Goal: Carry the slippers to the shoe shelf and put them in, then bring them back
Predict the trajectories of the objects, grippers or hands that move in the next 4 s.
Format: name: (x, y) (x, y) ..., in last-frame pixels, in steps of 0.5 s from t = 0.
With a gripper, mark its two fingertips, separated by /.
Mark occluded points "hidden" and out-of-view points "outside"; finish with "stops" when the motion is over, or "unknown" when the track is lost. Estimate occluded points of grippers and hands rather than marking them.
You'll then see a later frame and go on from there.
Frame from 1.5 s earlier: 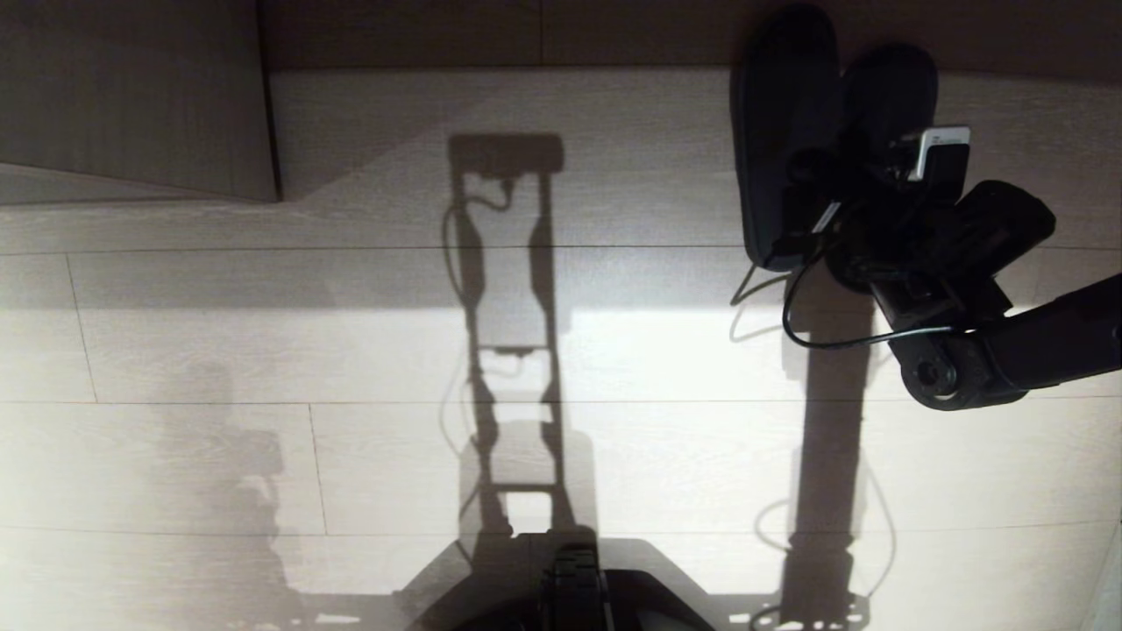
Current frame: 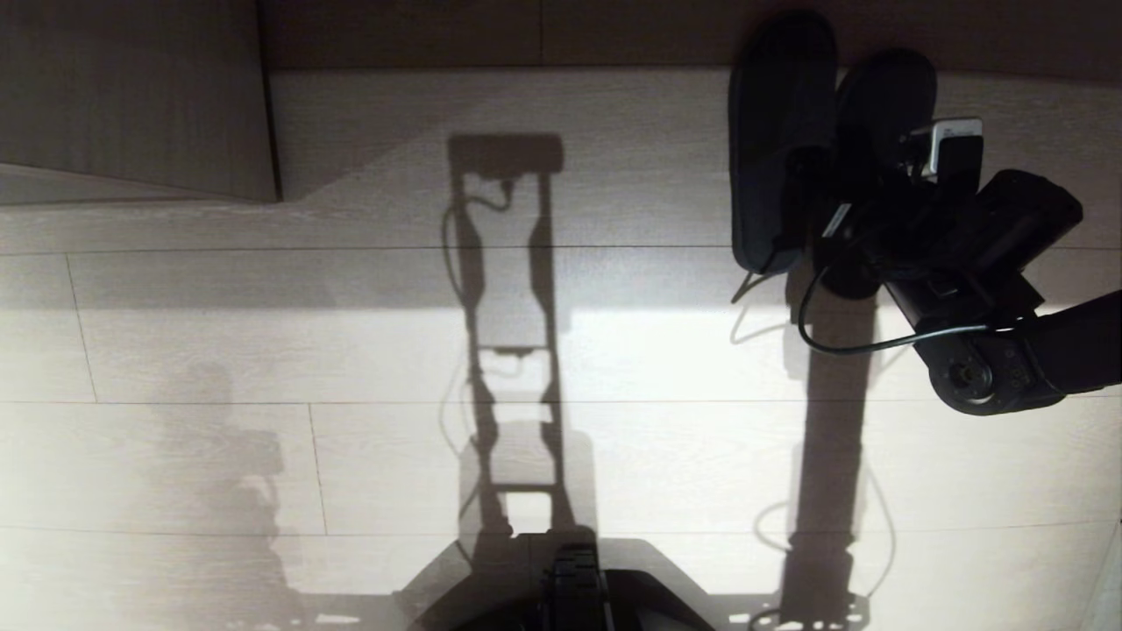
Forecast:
robot's right gripper: (809, 171)/(879, 166) (816, 202)/(901, 195) (858, 228)/(956, 218) (969, 328)/(980, 326) (1046, 442)/(1050, 441) outside outside outside outside

